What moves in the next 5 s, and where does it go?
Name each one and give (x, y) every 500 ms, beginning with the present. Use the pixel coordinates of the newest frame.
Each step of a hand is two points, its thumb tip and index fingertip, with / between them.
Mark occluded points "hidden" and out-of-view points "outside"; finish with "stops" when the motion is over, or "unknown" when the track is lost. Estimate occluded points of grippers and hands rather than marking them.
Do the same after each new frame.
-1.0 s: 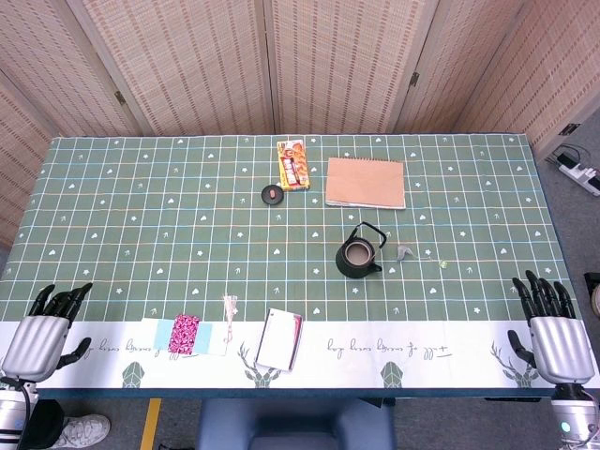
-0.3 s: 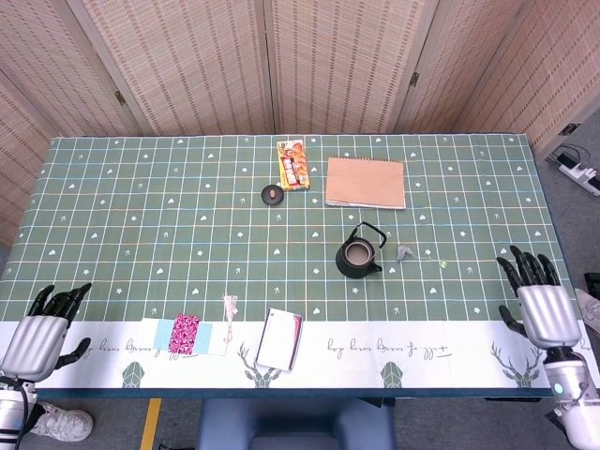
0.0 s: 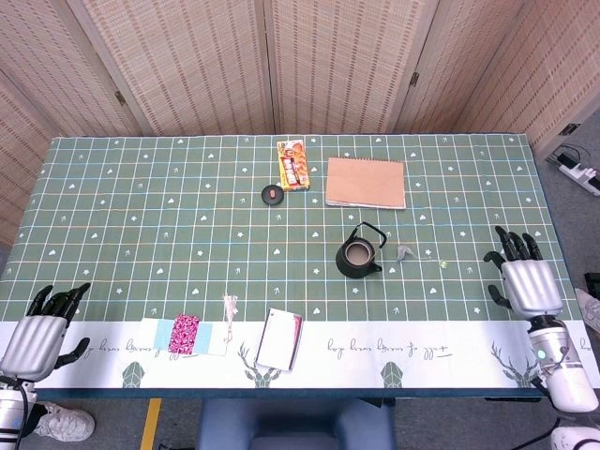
right robot hand: (491, 287)/(486, 259) (467, 275)/(462, 256) (451, 268)/(447, 252) (445, 267)/(443, 257) (444, 267)/(442, 258) (444, 267)/(443, 260) (445, 267)/(444, 262) (446, 266)/(445, 262) (446, 262)/(445, 257) (434, 244)/(434, 239) (422, 235)/(421, 230)

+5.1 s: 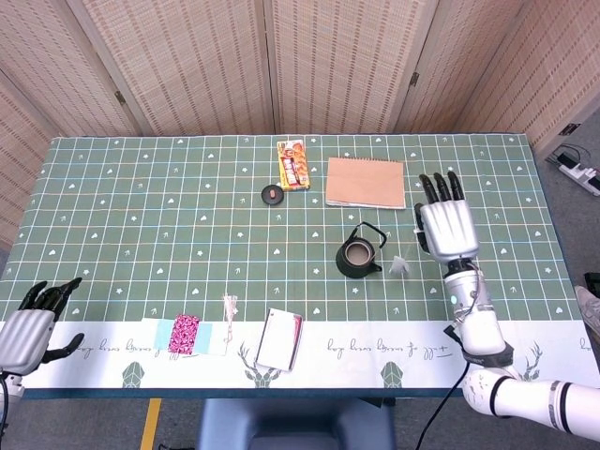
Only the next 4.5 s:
tea bag with string and tag: (399, 265) (392, 253) (357, 241) (361, 248) (356, 253) stops
left robot hand: (82, 335)/(81, 278) (77, 333)/(75, 276) (72, 331)/(68, 274) (72, 333)/(68, 275) (70, 333)/(65, 275) (65, 332)/(58, 274) (57, 329)/(47, 271) (53, 328)/(42, 269) (53, 328)/(42, 269) (59, 330)/(50, 272)
right robot hand: (420, 233)/(419, 229) (399, 223)/(398, 217) (382, 217)/(382, 211) (373, 224)/(371, 218) (364, 238)/(361, 232) (359, 263)/(355, 258) (351, 298)/(345, 292) (361, 322)/(333, 274) (367, 319)/(338, 270) (427, 299)/(411, 240)

